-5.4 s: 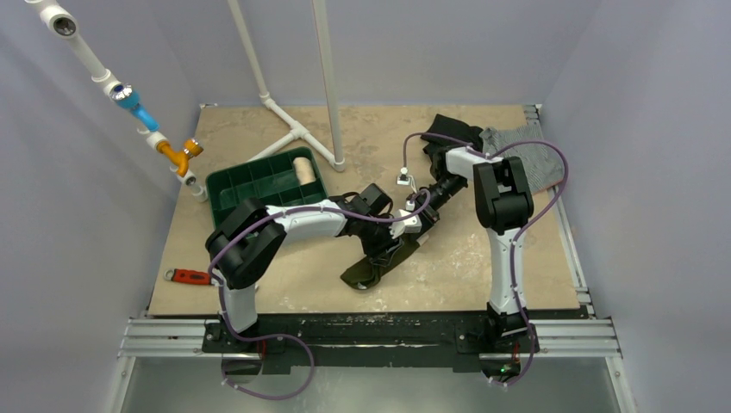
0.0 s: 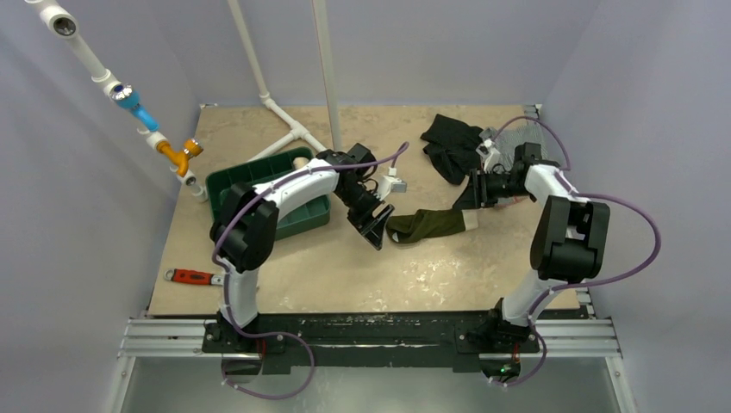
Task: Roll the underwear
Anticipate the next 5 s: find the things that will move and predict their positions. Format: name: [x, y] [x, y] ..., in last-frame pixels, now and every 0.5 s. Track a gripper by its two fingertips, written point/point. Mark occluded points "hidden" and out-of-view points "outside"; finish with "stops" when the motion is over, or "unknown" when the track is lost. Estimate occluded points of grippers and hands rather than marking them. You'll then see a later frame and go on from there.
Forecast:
olive green underwear with cream waistband: [432, 224] [428, 222] [424, 221] [420, 220] [417, 219] [413, 218] [409, 217] [405, 215] [402, 214] [398, 215] [398, 222]
robot's left gripper: [372, 239]/[381, 248] [354, 235]/[362, 247] [343, 238]/[351, 250] [335, 238]/[343, 251] [332, 239]/[341, 252] [333, 238]/[341, 251] [335, 237]/[343, 250] [330, 236]/[339, 250] [320, 241]/[329, 255] [308, 232]/[319, 245] [304, 230]/[317, 244]
robot's right gripper: [452, 207]/[456, 206] [415, 217]/[418, 215] [400, 232]/[403, 230] [389, 203]/[391, 202] [406, 171]/[412, 169] [440, 185]/[444, 184] [448, 203]/[452, 202] [427, 237]/[429, 234] [418, 241]/[421, 232] [401, 225]/[404, 218] [403, 240]/[405, 234]

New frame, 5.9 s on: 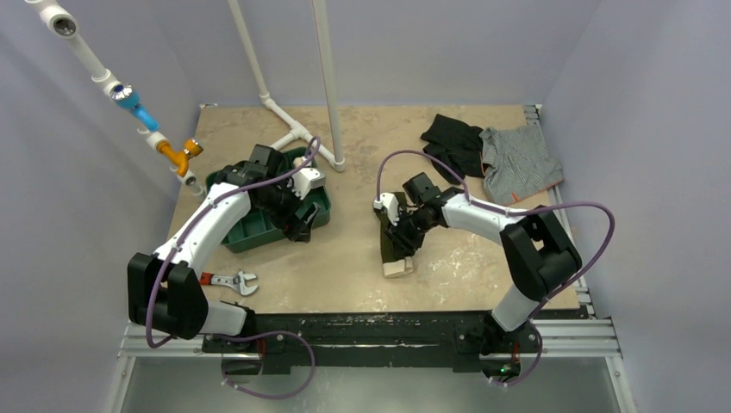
olive green underwear with cream waistband: [395, 235] [392, 235] [389, 236] [386, 236] stops
robot's left gripper: [291, 222]/[309, 240] [289, 221]/[308, 240] [278, 215]/[300, 237] [262, 207]/[289, 231] [278, 214]/[302, 237] [285, 213]/[307, 236] [285, 211]/[307, 234] [285, 211]/[307, 234] [286, 211]/[308, 234] [287, 214]/[308, 237] [291, 222]/[310, 246]
robot's right gripper: [394, 258]/[396, 252] [382, 262]/[384, 258] [376, 239]/[381, 228] [389, 216]/[408, 186] [392, 239]/[405, 209] [396, 278]/[396, 248] [391, 288]/[385, 261] [389, 280]/[384, 259] [387, 272]/[385, 266] [385, 273]/[385, 273] [388, 262]/[388, 262]

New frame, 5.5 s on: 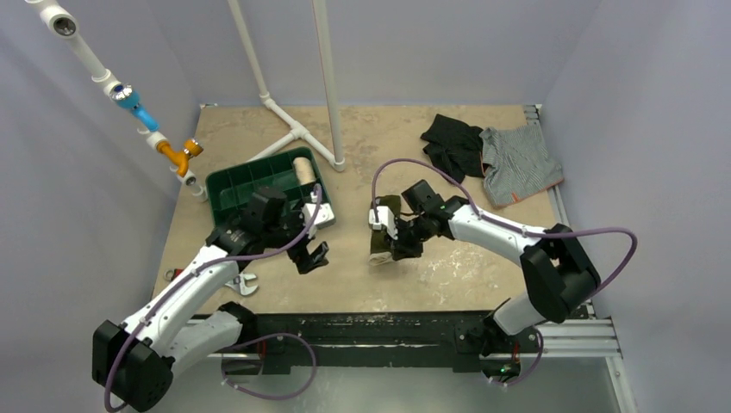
olive green underwear with cream waistband: [384, 229] [389, 225] [394, 225] [396, 225] [396, 226] [395, 229] [391, 236] [387, 246] stops
robot's left gripper: [316, 233]/[328, 261] [352, 242]/[356, 273] [381, 247]/[378, 277] [384, 253]/[383, 267] [385, 259]/[385, 267] [385, 263]/[385, 263] [381, 271]/[381, 271] [380, 276]/[380, 276] [379, 271]/[379, 271] stops
robot's right gripper: [393, 258]/[393, 258] [394, 255]/[394, 255] [394, 257]/[394, 257] [394, 258]/[394, 258] [395, 259]/[395, 259] [396, 260]/[396, 260] [395, 261]/[396, 256] [410, 236]/[412, 230] [424, 227]/[429, 219] [410, 250]/[414, 234] [396, 278]/[396, 259]

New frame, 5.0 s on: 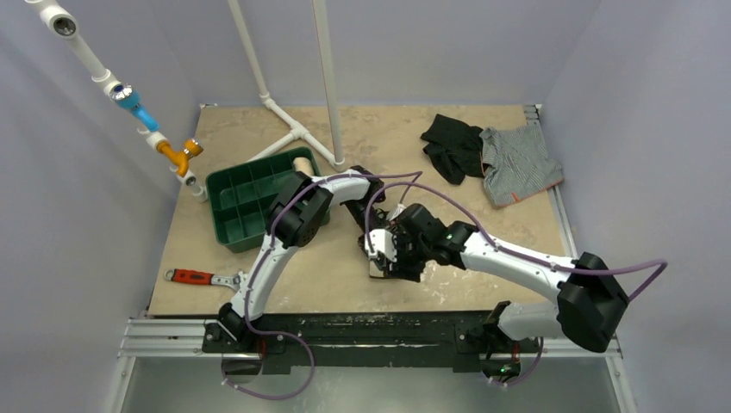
olive green underwear with cream waistband: [387, 249] [387, 249] [387, 249] [387, 248] [388, 252] [394, 255] [399, 257] [403, 259] [402, 262] stops
robot's left gripper: [383, 270]/[383, 270] [384, 270]/[384, 270] [384, 270]/[384, 270] [379, 266]/[385, 265] [364, 261]/[371, 261] [339, 255]/[345, 259] [336, 245]/[342, 256] [372, 256]/[373, 273] [396, 261]/[394, 283] [398, 266]/[395, 284] [399, 266]/[398, 272]
robot's right gripper: [397, 276]/[397, 256] [395, 282]/[393, 264] [394, 276]/[393, 271] [391, 279]/[391, 276] [394, 286]/[394, 283] [397, 278]/[397, 276] [402, 277]/[401, 276] [405, 278]/[405, 277] stops

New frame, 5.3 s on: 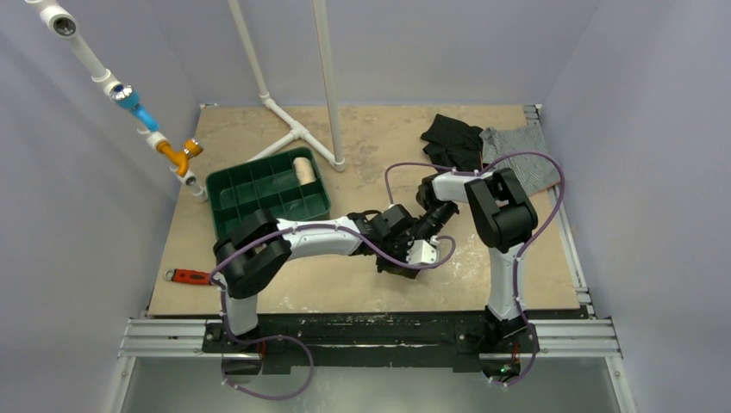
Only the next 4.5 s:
robot's right gripper: [409, 277]/[408, 274] [410, 271]/[410, 263] [422, 244]/[426, 232] [433, 228]/[442, 215] [437, 220]/[454, 201] [438, 231]/[455, 213] [423, 248]/[435, 221] [402, 280]/[403, 252] [399, 282]/[398, 261] [396, 272]/[396, 272]

